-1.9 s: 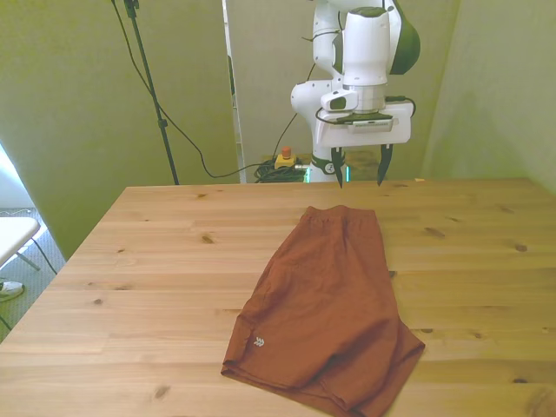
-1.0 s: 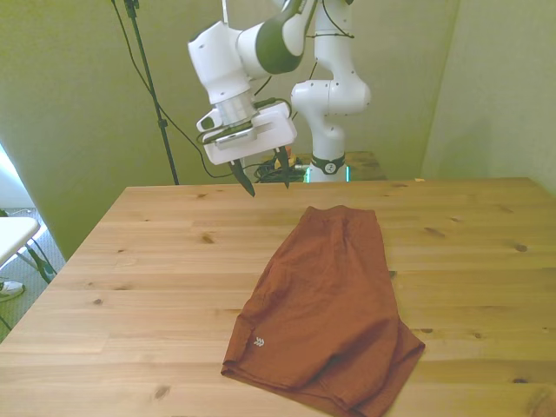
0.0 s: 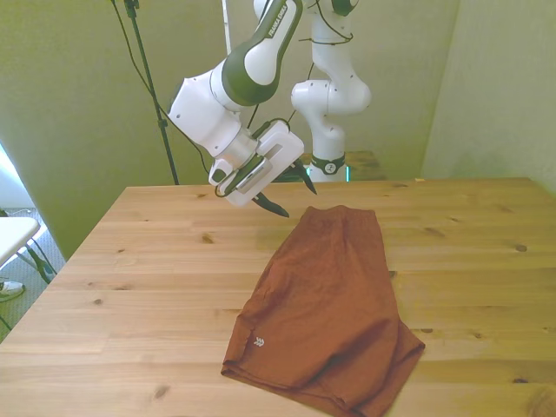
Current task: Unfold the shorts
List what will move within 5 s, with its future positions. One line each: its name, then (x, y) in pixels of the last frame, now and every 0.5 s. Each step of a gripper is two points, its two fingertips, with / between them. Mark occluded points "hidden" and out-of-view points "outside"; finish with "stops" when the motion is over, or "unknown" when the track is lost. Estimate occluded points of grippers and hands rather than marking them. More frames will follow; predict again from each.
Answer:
gripper: (285, 212)/(311, 192) (297, 214)/(321, 192) (299, 216)/(321, 192) (299, 217)/(319, 195) (301, 214)/(309, 205) (304, 210)/(305, 210) (323, 190)/(323, 190) (363, 179)/(363, 179) (403, 183)/(403, 183) (424, 204)/(430, 194) (408, 234)/(435, 214)

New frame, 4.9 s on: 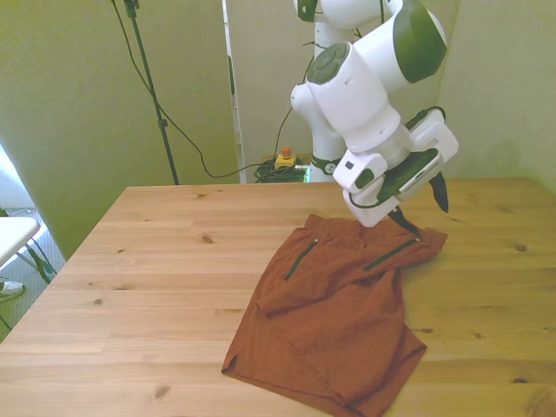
rust-orange shorts: (334, 315) (334, 315) (334, 315) (334, 315) (334, 315) (333, 314) (332, 313) (331, 313) (335, 313) (357, 318) (374, 322)
gripper: (422, 227)/(442, 209) (308, 273)/(354, 263) (259, 279)/(299, 293) (245, 287)/(280, 307) (250, 297)/(285, 316) (264, 301)/(283, 311) (269, 302)/(272, 304) (298, 292)/(298, 292) (405, 288)/(405, 288) (487, 305)/(487, 305) (520, 337)/(520, 337)

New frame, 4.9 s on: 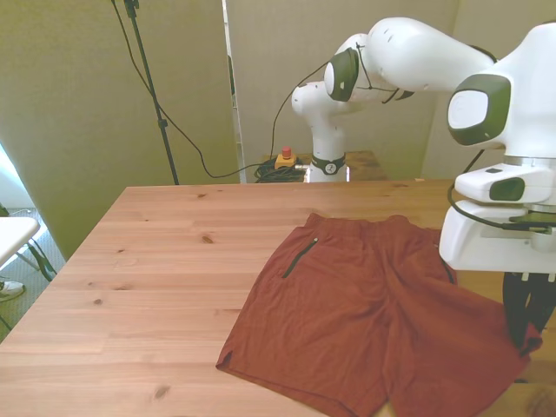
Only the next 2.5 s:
gripper: (515, 334)/(515, 334) (531, 335)/(531, 335) (488, 310)/(512, 312) (411, 256)/(463, 259) (394, 222)/(451, 223) (371, 191)/(419, 190)

